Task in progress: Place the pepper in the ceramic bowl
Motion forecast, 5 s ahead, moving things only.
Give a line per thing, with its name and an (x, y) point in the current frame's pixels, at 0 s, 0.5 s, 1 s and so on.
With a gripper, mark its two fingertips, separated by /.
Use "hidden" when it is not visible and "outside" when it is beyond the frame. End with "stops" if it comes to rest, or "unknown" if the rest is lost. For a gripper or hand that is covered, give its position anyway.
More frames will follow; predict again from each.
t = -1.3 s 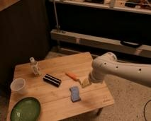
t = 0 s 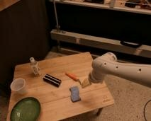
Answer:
robot's right gripper: (82, 86)/(98, 82) (82, 86)/(98, 82) (82, 86)/(98, 81) (82, 85)/(93, 74) (82, 85)/(91, 72) (79, 83)/(87, 71) (78, 84)/(85, 71) (75, 84)/(81, 71) (73, 83)/(79, 71) (71, 82)/(77, 70) (71, 82)/(77, 71)

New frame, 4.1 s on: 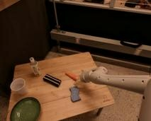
orange pepper: (73, 77) (73, 77) (73, 77) (73, 77) (71, 76) (65, 73) (52, 82) (39, 92) (39, 92) (32, 96) (26, 104)
robot's right gripper: (73, 83)/(79, 70) (71, 82)/(77, 70) (71, 82)/(76, 71) (72, 79)/(74, 75) (72, 79)/(74, 74) (63, 78)/(65, 73) (49, 89)/(50, 83) (42, 95)/(42, 89) (42, 95)/(42, 89) (33, 99)/(32, 94) (31, 107)/(29, 99)

